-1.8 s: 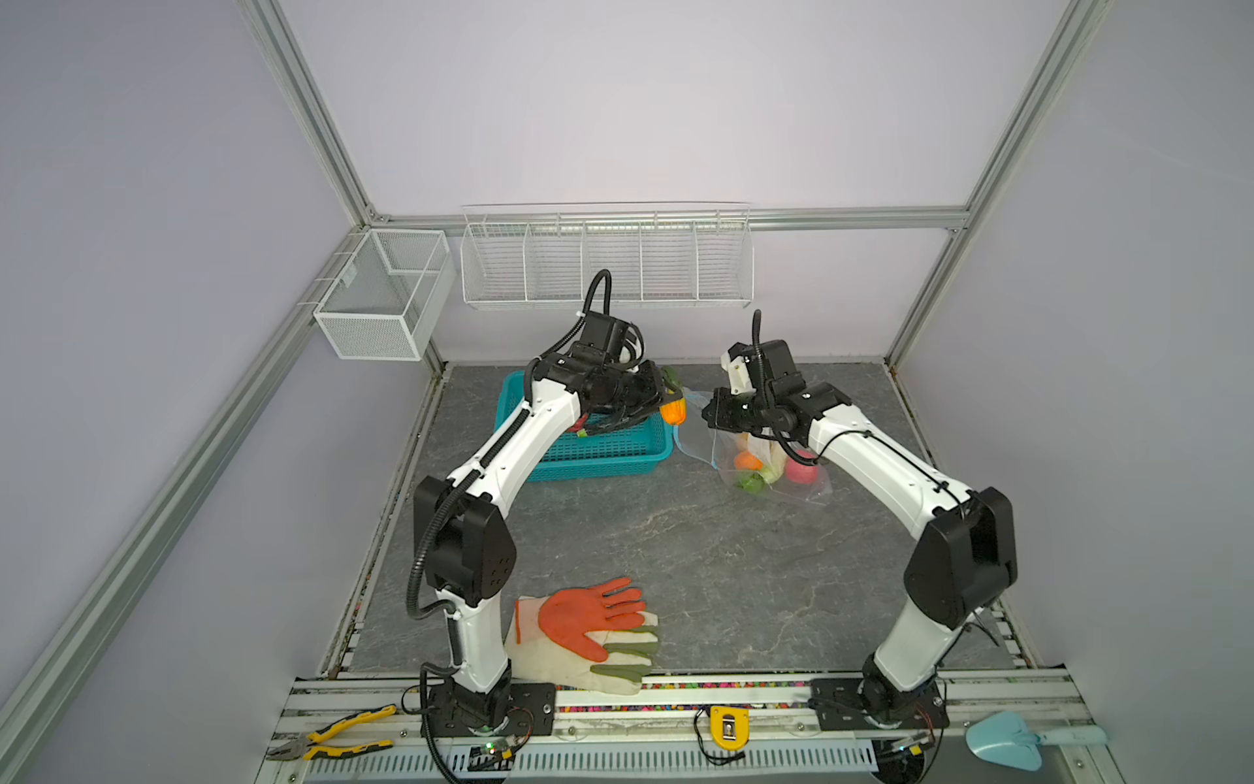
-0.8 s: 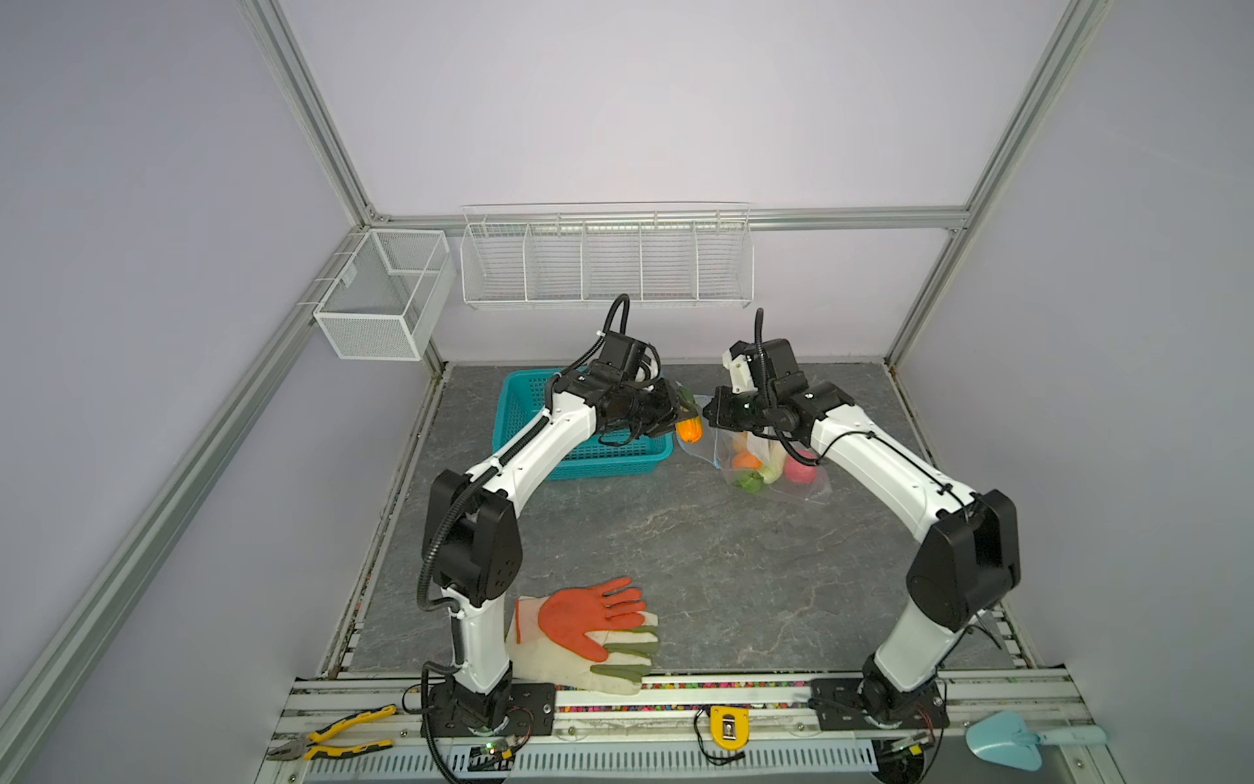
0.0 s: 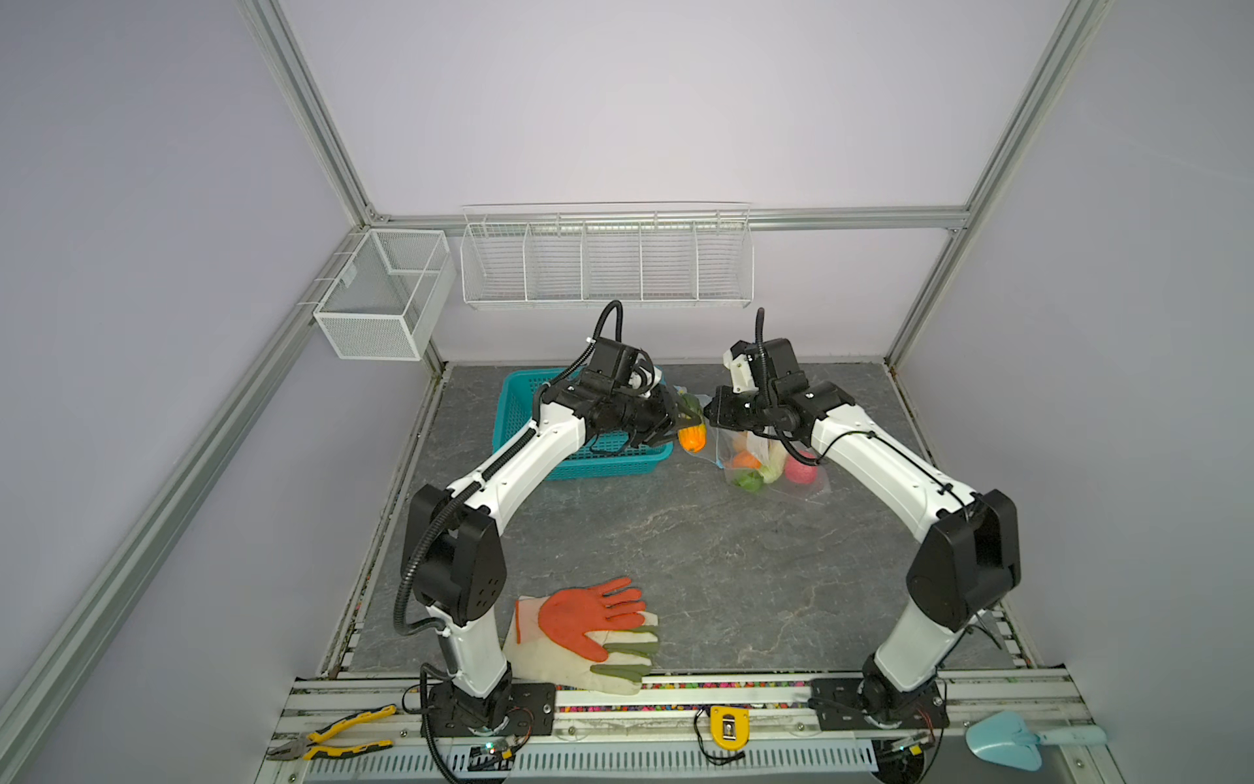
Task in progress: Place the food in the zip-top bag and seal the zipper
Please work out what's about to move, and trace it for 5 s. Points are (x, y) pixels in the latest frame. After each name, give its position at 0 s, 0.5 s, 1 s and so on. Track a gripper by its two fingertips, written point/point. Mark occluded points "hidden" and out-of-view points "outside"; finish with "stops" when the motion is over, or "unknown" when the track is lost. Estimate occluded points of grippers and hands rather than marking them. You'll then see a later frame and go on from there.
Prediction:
orange and green toy fruit: (692, 425) (692, 428) (691, 428) (688, 424) (687, 422) (692, 427) (698, 431) (698, 435) (702, 440) (717, 451) (717, 451)

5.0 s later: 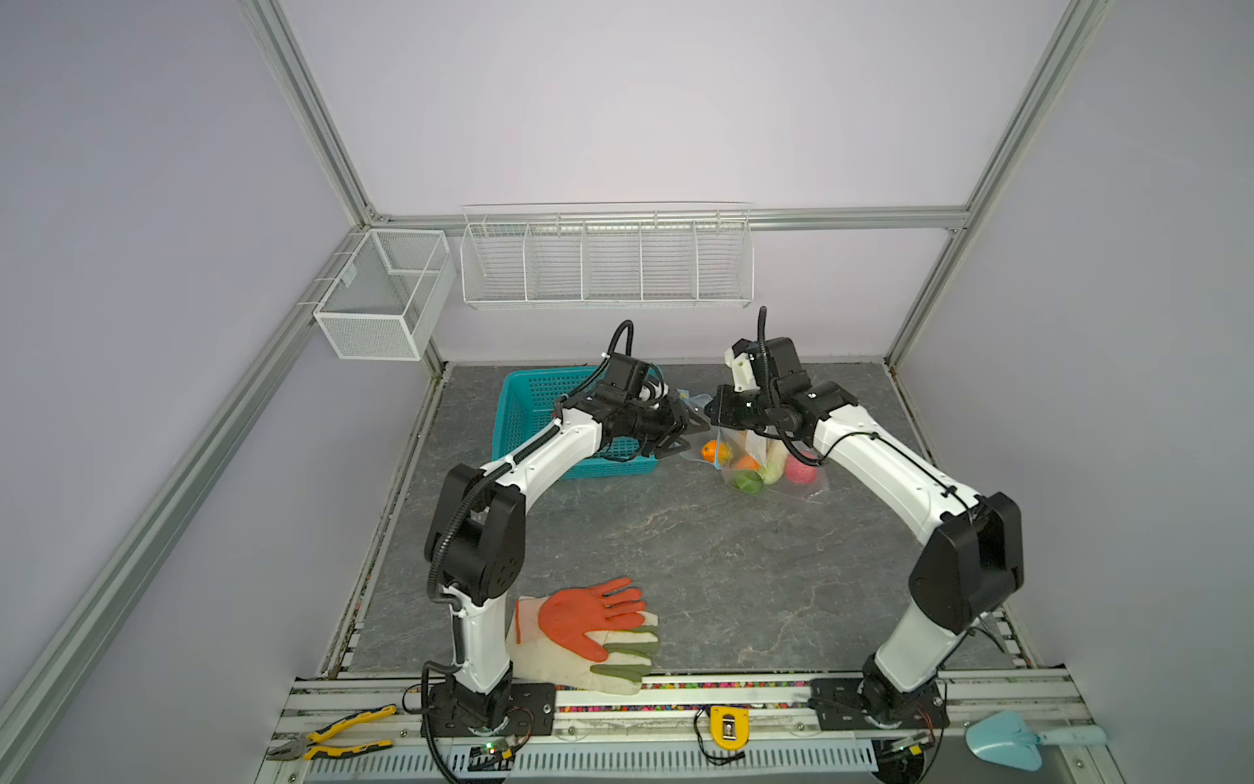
left gripper: (690, 445)/(694, 414) (662, 425)/(668, 404) (622, 422)/(630, 401) (595, 419)/(607, 400) (592, 422)/(605, 405) (593, 429)/(606, 412) (602, 433)/(610, 416) (619, 442)/(616, 420) (629, 443)/(621, 425) (632, 444)/(619, 431) (632, 444)/(617, 434)

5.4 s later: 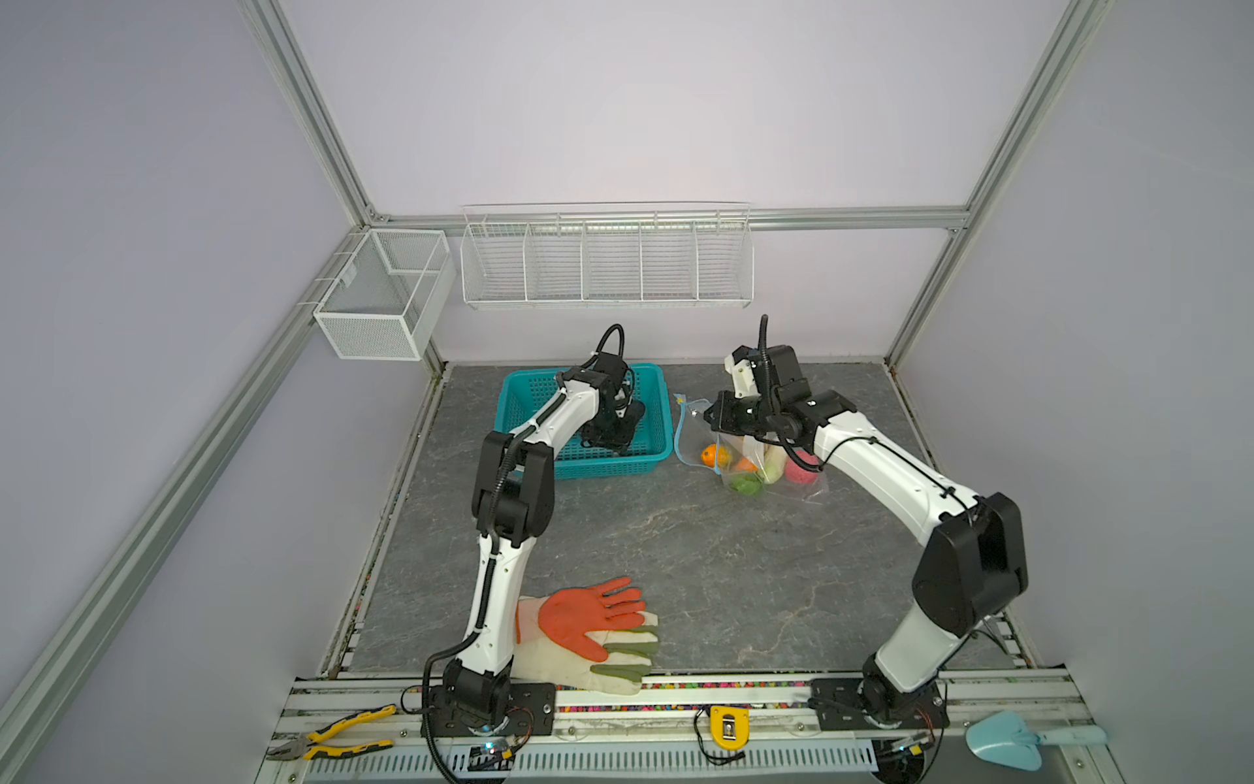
dark toy eggplant: (627, 423) (628, 422) (629, 420) (645, 426) (661, 436) (675, 440) (684, 437) (689, 435) (693, 434) stops
left gripper: (629, 441)/(615, 433) (631, 437)/(616, 430) (632, 433)/(617, 427) (648, 438)/(633, 431) (660, 449)/(646, 439) (673, 452)/(659, 442) (682, 449)/(669, 439) (688, 447)/(676, 437) (693, 445)/(681, 435) (696, 440)/(684, 428) (694, 438)/(681, 422)

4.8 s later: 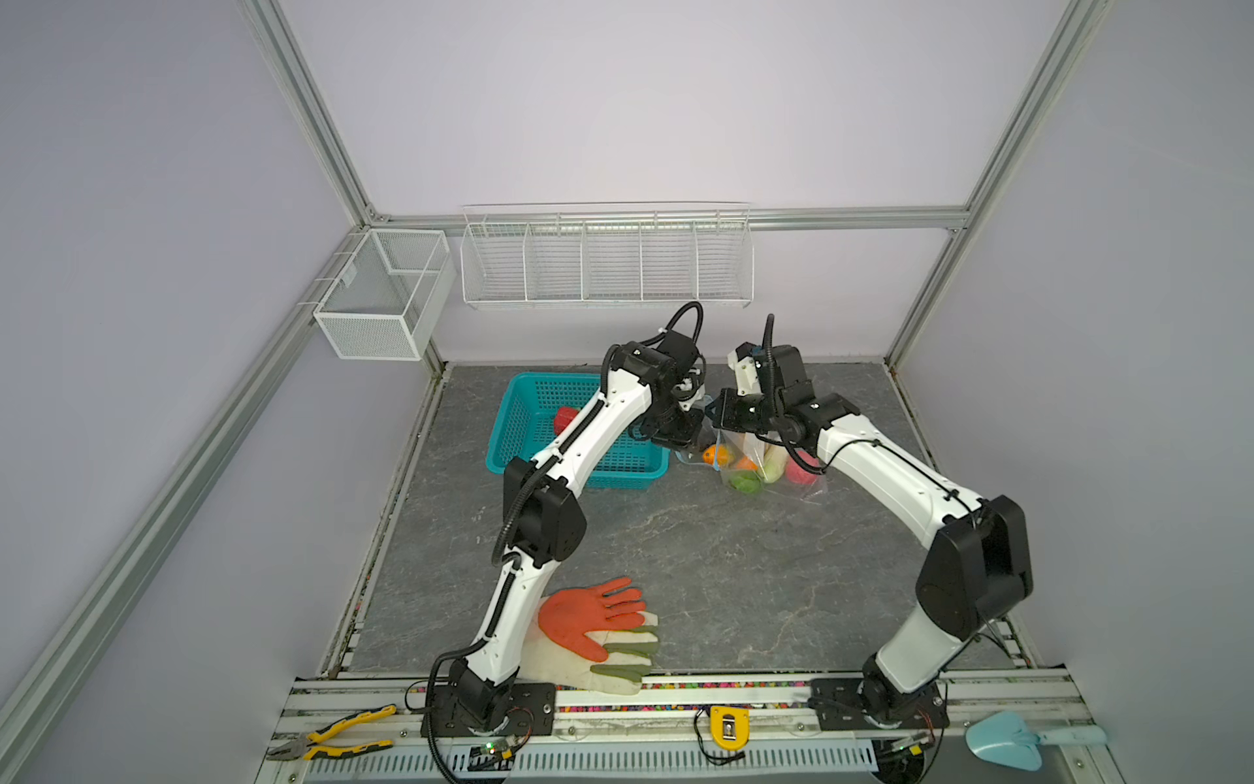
left gripper: (698, 439)/(684, 423) (688, 437)/(676, 419) (625, 419)/(617, 400) (592, 421)/(580, 408) (589, 419)/(572, 413) (586, 417)/(564, 418) (584, 416)/(556, 423) (581, 419)/(554, 427) stops

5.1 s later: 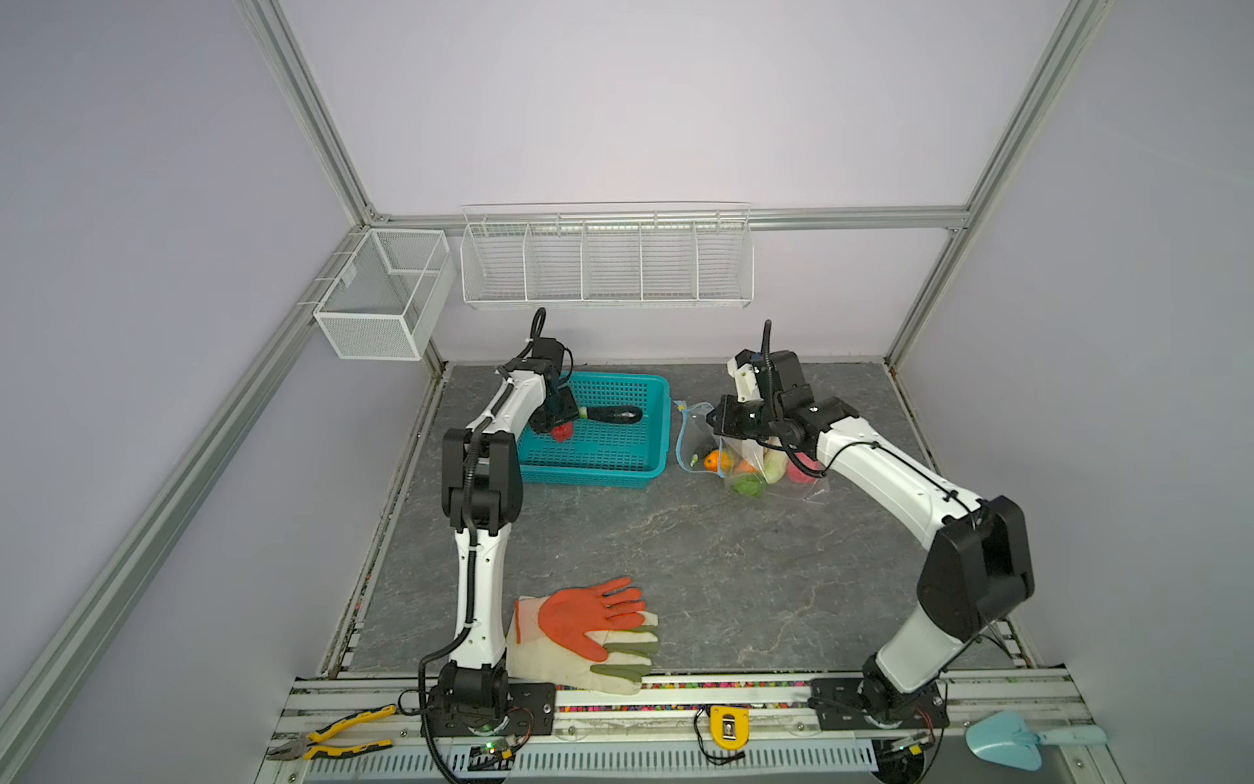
red toy pepper: (560, 425) (568, 426) (620, 417) (677, 423) (689, 431) (696, 442) (719, 446) (734, 446) stops
left gripper: (574, 419)/(549, 427) (578, 423)/(559, 425) (621, 423)/(628, 403) (677, 429)/(683, 409) (686, 436)/(692, 416) (688, 443)/(697, 421) (683, 445)/(694, 420) (656, 434)/(662, 410) (615, 416)/(615, 394) (620, 407)/(623, 387) (625, 417)/(628, 397)

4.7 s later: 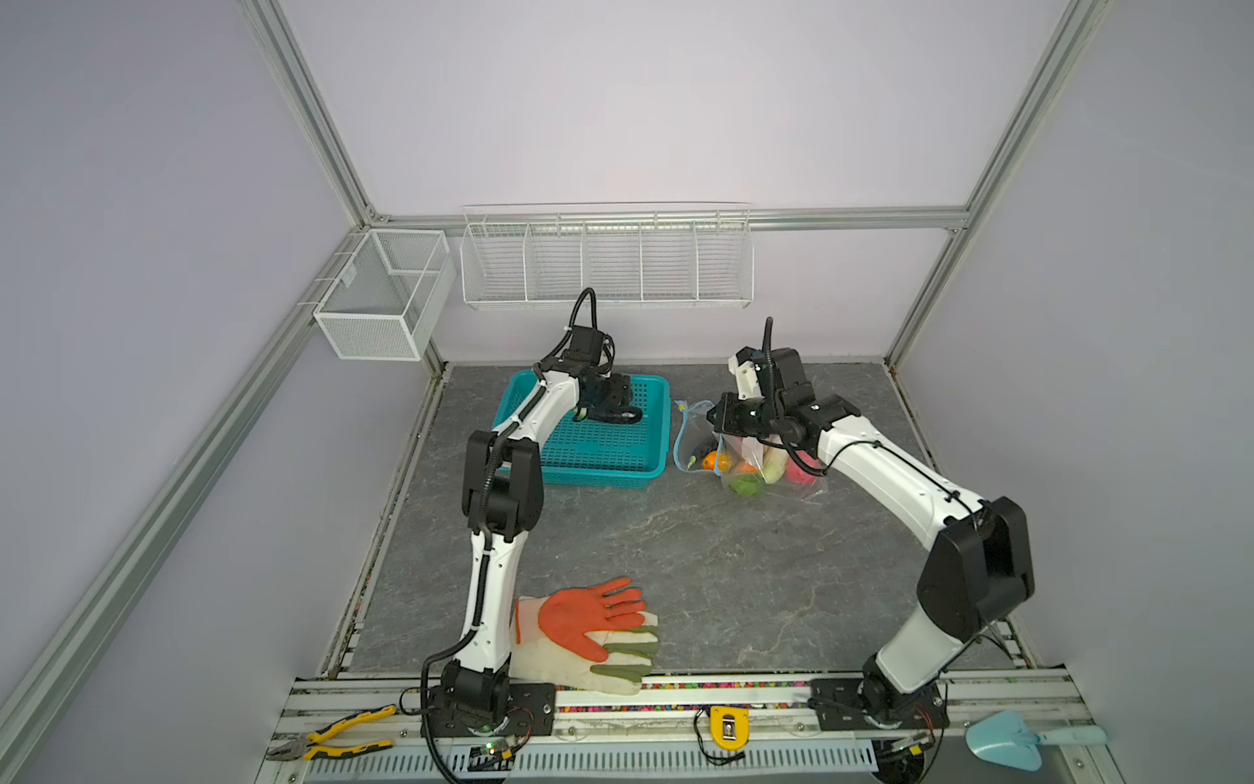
dark toy eggplant: (609, 414) (609, 414) (609, 414) (613, 416) (616, 417) (616, 416) (617, 416) (617, 416) (616, 420) (613, 430) (609, 441)
left gripper: (623, 410)/(627, 390) (627, 421)/(629, 402) (627, 421)/(629, 404) (627, 424)/(629, 406) (628, 425)/(630, 407) (630, 423)/(632, 406) (632, 422)/(634, 404) (634, 422)/(636, 405) (633, 427)/(635, 410) (628, 437)/(631, 419) (624, 447)/(627, 429)

